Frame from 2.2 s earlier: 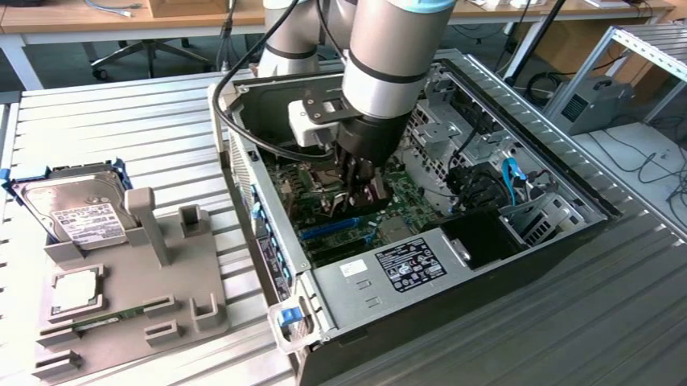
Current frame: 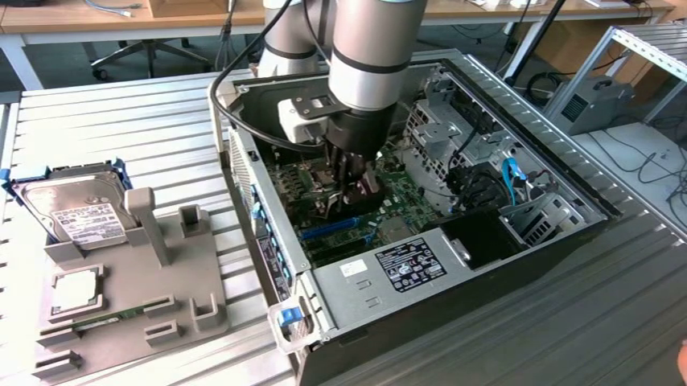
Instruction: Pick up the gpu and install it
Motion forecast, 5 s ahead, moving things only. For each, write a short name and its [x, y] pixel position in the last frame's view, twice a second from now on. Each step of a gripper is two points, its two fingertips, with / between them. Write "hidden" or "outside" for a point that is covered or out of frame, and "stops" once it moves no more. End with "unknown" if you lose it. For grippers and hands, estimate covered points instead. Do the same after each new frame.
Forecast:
black graphics card: [352, 200] [350, 202] [349, 204] [347, 205] [345, 207] [345, 208] stops

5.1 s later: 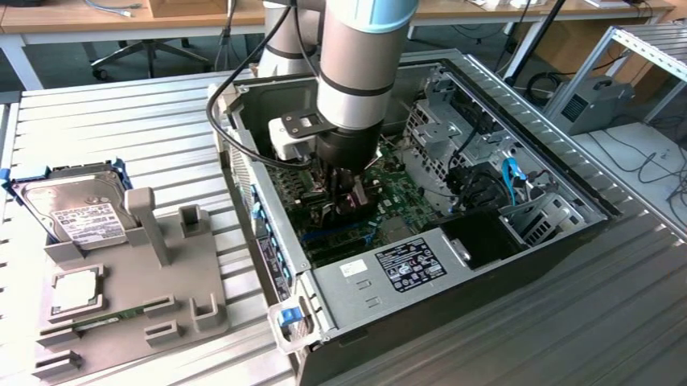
gripper: [331, 208]/[336, 216] [331, 209]/[336, 217] [331, 209]/[335, 217] [330, 207]/[336, 219] [329, 205]/[337, 221] [330, 198]/[339, 214] [331, 190]/[340, 205] [335, 191]/[341, 202] [343, 195]/[343, 195] stops

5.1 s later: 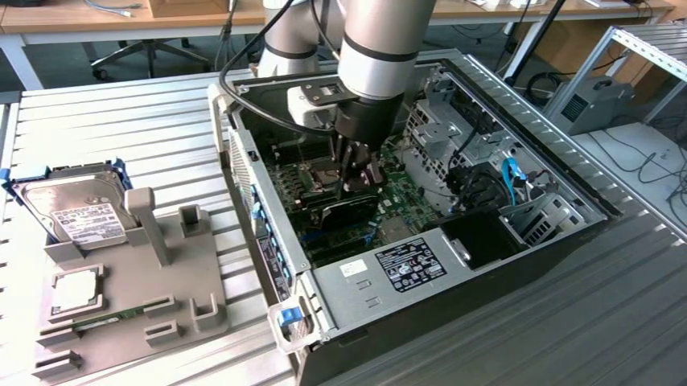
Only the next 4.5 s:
gripper: [344, 194]/[344, 194] [338, 197]/[338, 197] [331, 201]/[331, 201] [328, 204]/[328, 205] [326, 207]/[326, 207] [326, 206]/[326, 207] [328, 201]/[328, 202] [336, 199]/[336, 199] [347, 195]/[347, 196] [355, 192]/[356, 193]

